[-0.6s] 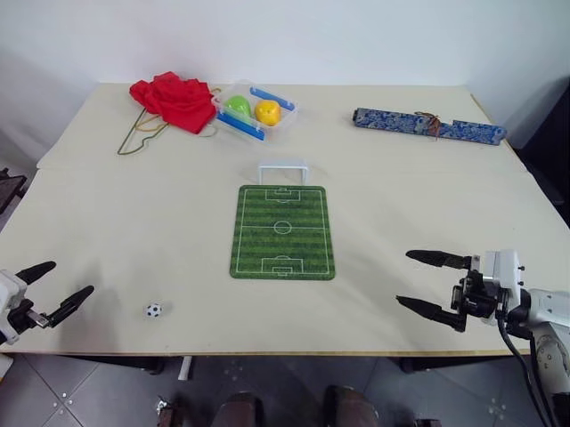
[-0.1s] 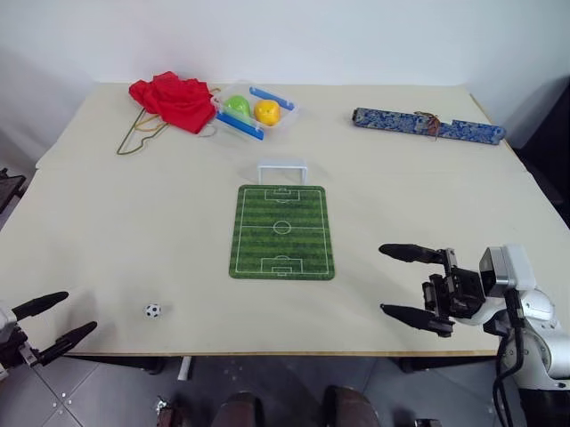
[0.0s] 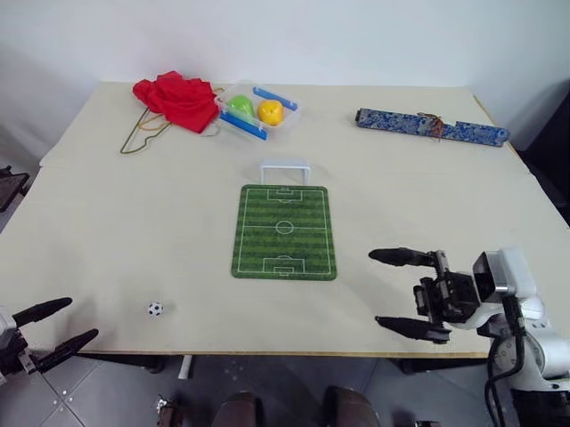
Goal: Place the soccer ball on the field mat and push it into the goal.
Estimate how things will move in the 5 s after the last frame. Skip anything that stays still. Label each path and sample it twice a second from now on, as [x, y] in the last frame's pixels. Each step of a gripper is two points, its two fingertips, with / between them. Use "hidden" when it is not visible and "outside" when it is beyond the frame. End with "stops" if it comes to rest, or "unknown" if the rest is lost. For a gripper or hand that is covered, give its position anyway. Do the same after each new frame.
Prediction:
small black-and-white soccer ball: [155, 310] [154, 310] [152, 310] [230, 271] [277, 258] [285, 261] [288, 257] [288, 257] [288, 257] [288, 257] [288, 238]
left gripper: [72, 300]/[99, 331] [120, 299]/[136, 324] [167, 299]/[174, 317] [243, 263]/[247, 279] [289, 252]/[292, 267] [297, 255]/[299, 269] [298, 243]/[302, 279] [287, 240]/[290, 278] [259, 270]/[260, 296] [289, 278]/[291, 285] [302, 242]/[304, 247]
right gripper: [369, 254]/[375, 318] [367, 261]/[373, 324] [365, 268]/[370, 330] [380, 266]/[381, 324] [390, 266]/[386, 322] [391, 268]/[383, 323] [385, 260]/[375, 315] [383, 256]/[373, 311] [406, 248]/[390, 296] [424, 252]/[405, 295] [448, 247]/[419, 282]

